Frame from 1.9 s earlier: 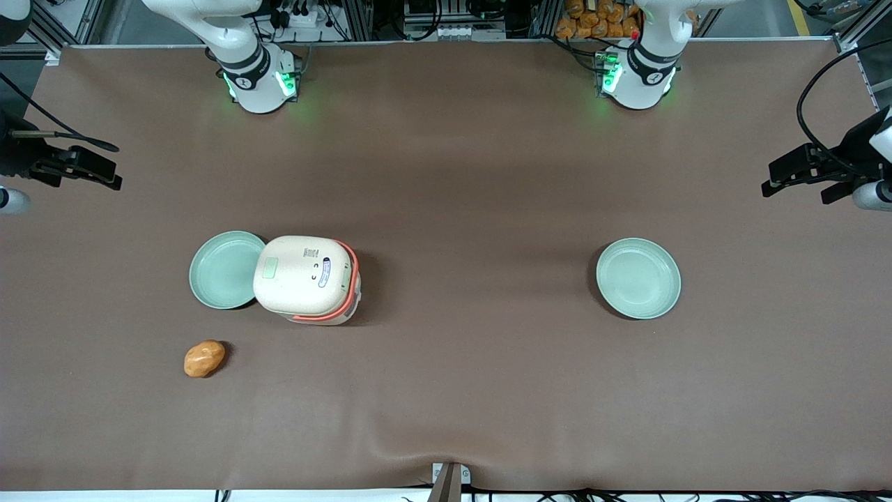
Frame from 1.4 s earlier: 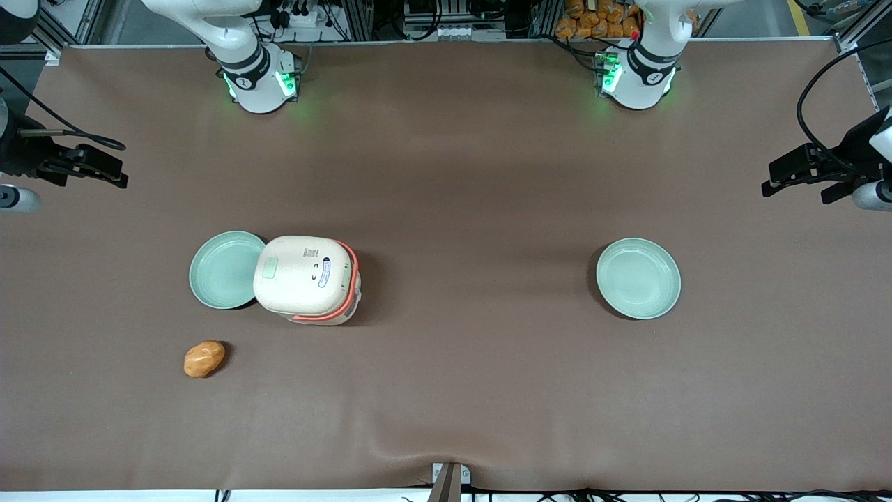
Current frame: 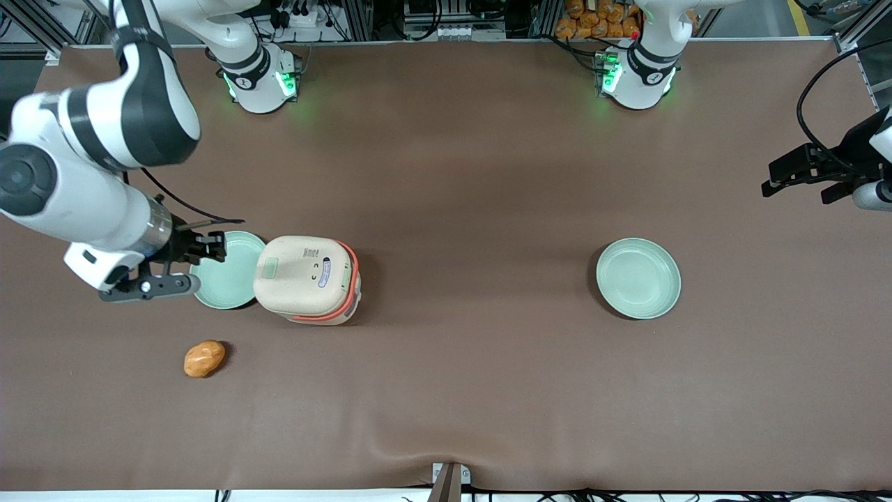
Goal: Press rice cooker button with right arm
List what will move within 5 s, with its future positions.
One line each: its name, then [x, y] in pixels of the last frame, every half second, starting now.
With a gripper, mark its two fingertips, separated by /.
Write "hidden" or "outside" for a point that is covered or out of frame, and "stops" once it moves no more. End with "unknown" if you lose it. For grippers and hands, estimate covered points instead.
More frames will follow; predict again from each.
gripper: [199, 260]/[223, 256] [244, 263]/[245, 263] [260, 272]/[260, 272] [267, 273]/[268, 273] stops

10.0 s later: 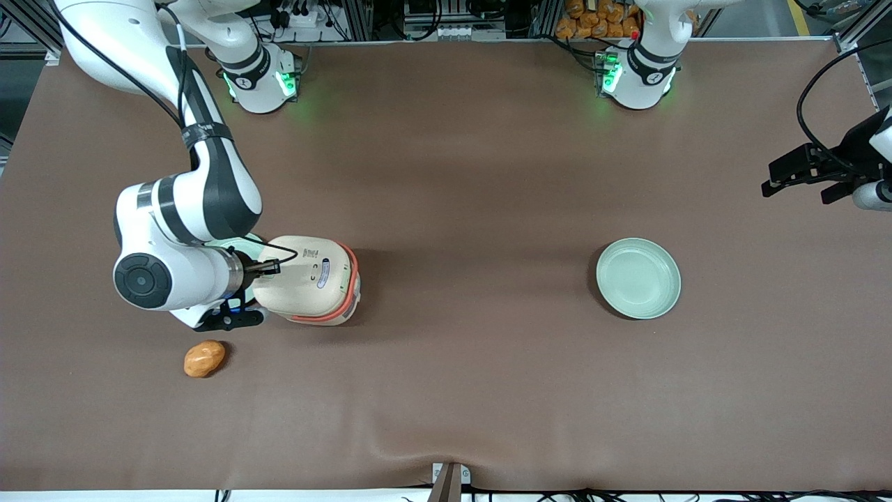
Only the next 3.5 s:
gripper: [266, 267]/[266, 267] [268, 269]/[268, 269] [258, 273]/[262, 273] [187, 257]/[227, 252] [108, 219]/[161, 217] [88, 219]/[144, 216] [84, 203]/[140, 201] unknown

